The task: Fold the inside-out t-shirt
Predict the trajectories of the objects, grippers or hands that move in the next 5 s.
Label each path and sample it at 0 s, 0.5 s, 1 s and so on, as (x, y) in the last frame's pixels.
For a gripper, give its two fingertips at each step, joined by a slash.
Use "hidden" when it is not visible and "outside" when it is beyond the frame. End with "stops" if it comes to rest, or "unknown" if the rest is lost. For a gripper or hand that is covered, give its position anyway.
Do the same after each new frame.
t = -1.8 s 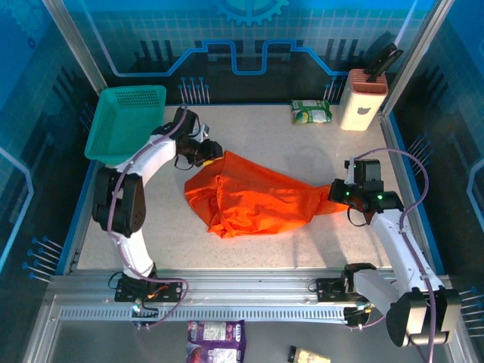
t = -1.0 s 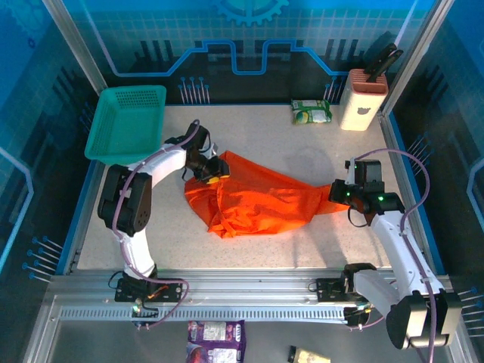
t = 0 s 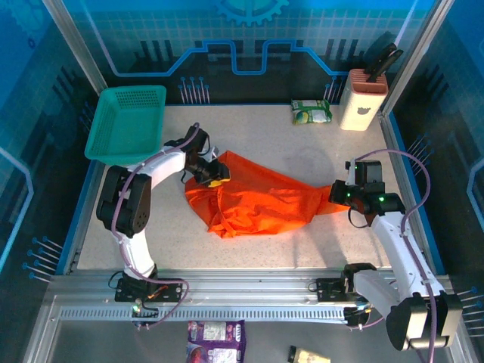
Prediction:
orange t-shirt: (256, 198) (256, 198) (259, 197) (259, 197) (268, 178) (283, 147) (276, 141) (270, 157) (267, 174) stops
robot's left gripper: (221, 183)/(228, 180) (220, 190)/(230, 186) (226, 180)/(232, 178) (228, 182)/(233, 180) (230, 172)/(230, 172) (198, 111)/(198, 111) (171, 82)/(171, 82) (208, 110)/(209, 110) (214, 130)/(221, 128) (241, 210)/(247, 211) (223, 221)/(233, 223)
robot's right gripper: (334, 190)/(334, 190) (334, 189)/(335, 189) (335, 189)/(336, 189) (336, 189)/(336, 189) (337, 187)/(338, 187) (374, 137)/(374, 137) (407, 89)/(408, 89) (337, 111)/(339, 111) (312, 130)/(320, 131) (271, 195)/(276, 196) (258, 210)/(267, 212)

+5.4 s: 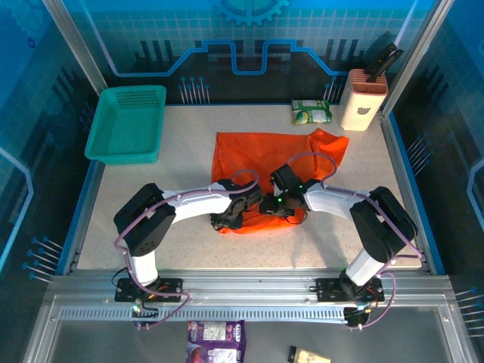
robot's left gripper: (219, 222)/(228, 224) (221, 212)/(221, 212) (206, 189)/(208, 188) (188, 197)/(197, 197) (200, 214)/(211, 212) (195, 211)/(206, 209) (195, 207)/(197, 206) (196, 172)/(196, 172) (193, 147)/(193, 147) (200, 185)/(200, 185) (194, 182)/(194, 182)
robot's right gripper: (262, 211)/(271, 212) (272, 212)/(273, 212) (287, 202)/(289, 203) (287, 200)/(300, 202) (283, 210)/(296, 212) (291, 205)/(292, 205) (293, 193)/(293, 193) (304, 171)/(305, 171) (322, 158)/(323, 158) (273, 196)/(282, 195) (266, 216)/(267, 215)

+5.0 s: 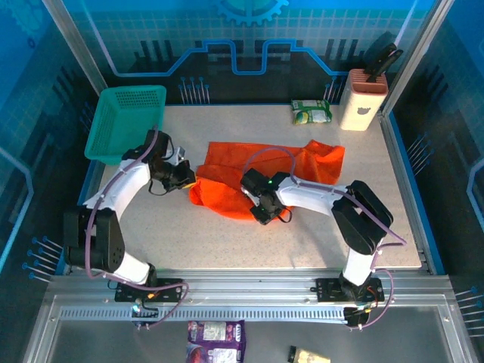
orange t-shirt: (266, 176) (268, 178) (271, 180) (271, 180) (271, 180) (271, 181) (272, 186) stops
robot's left gripper: (195, 182)/(195, 182) (189, 182)/(189, 181) (205, 188)/(207, 187) (212, 193)/(220, 190) (215, 196)/(223, 193) (221, 202)/(222, 201) (225, 217)/(226, 216) (225, 220)/(232, 217) (223, 214)/(229, 210) (222, 214)/(224, 212) (220, 208)/(220, 208)
robot's right gripper: (263, 218)/(268, 215) (293, 179)/(294, 179) (304, 179)/(304, 179) (303, 176)/(303, 176) (300, 176)/(304, 175) (287, 171)/(295, 170) (251, 198)/(264, 197) (244, 218)/(256, 218) (244, 218)/(255, 218) (244, 218)/(254, 218) (248, 214)/(259, 213)

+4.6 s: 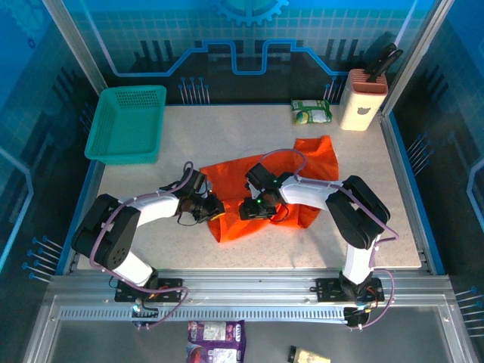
orange t-shirt: (271, 188) (271, 189) (261, 189) (253, 186) (254, 172) (256, 158) (252, 197) (252, 197) (252, 197) (250, 187) (248, 177)
robot's left gripper: (222, 213)/(224, 212) (216, 203)/(217, 203) (191, 193)/(191, 193) (190, 194)/(190, 194) (164, 157)/(164, 157) (163, 146)/(163, 146) (183, 192)/(184, 192) (183, 192)/(183, 192) (183, 191)/(183, 191) stops
robot's right gripper: (244, 218)/(254, 218) (252, 206)/(263, 206) (299, 188)/(312, 190) (305, 197)/(308, 197) (351, 139)/(352, 139) (356, 124)/(356, 124) (303, 186)/(308, 187) (283, 214)/(288, 215) (279, 204)/(287, 205) (282, 206)/(289, 206) (288, 198)/(288, 198)

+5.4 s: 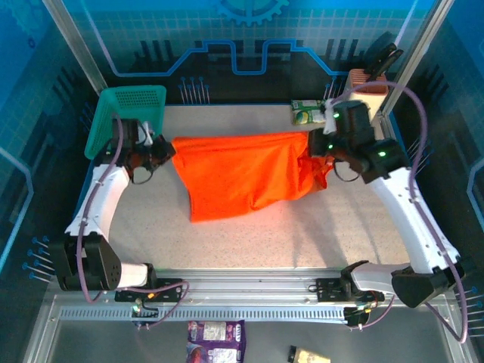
orange t-shirt: (246, 169) (247, 178) (247, 187) (248, 196) (249, 195) (251, 192) (251, 192) (251, 192) (250, 183) (242, 148) (234, 145)
robot's left gripper: (174, 152)/(174, 152) (157, 71)/(157, 71) (203, 163)/(203, 162) (187, 168)/(187, 168) (185, 170)/(186, 170) (180, 176)/(180, 176) (180, 176)/(180, 175) (180, 176)/(180, 176) (179, 175)/(180, 175) (173, 110)/(173, 110) (178, 109)/(178, 109)
robot's right gripper: (311, 138)/(312, 138) (319, 136)/(320, 136) (329, 153)/(330, 153) (303, 183)/(309, 184) (290, 197)/(296, 196) (310, 178)/(316, 178) (289, 186)/(297, 187) (287, 187)/(288, 187) (301, 164)/(301, 164) (350, 101)/(351, 101) (337, 133)/(338, 133)

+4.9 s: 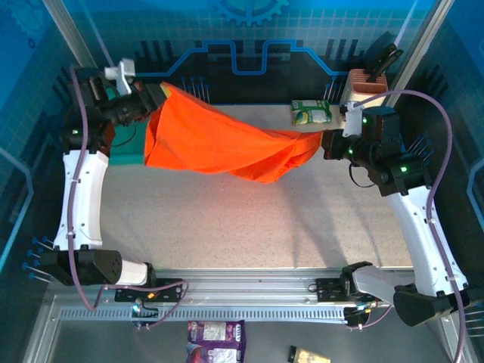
orange t-shirt: (223, 142) (276, 154) (233, 183) stops
robot's left gripper: (169, 92)/(169, 92) (188, 136)/(188, 135) (190, 161)/(190, 161) (213, 165)/(213, 165) (217, 169)/(217, 169) (217, 170)/(217, 169) (216, 169)/(217, 169) (210, 168)/(210, 168) (205, 170)/(205, 170) (204, 173)/(204, 173) (204, 175)/(204, 175)
robot's right gripper: (324, 135)/(324, 135) (347, 114)/(347, 114) (295, 163)/(296, 163) (250, 179)/(257, 178) (267, 181)/(272, 179) (251, 174)/(262, 177) (252, 181)/(259, 183) (267, 176)/(267, 176) (246, 186)/(247, 181) (239, 183)/(236, 174) (243, 186)/(239, 177)

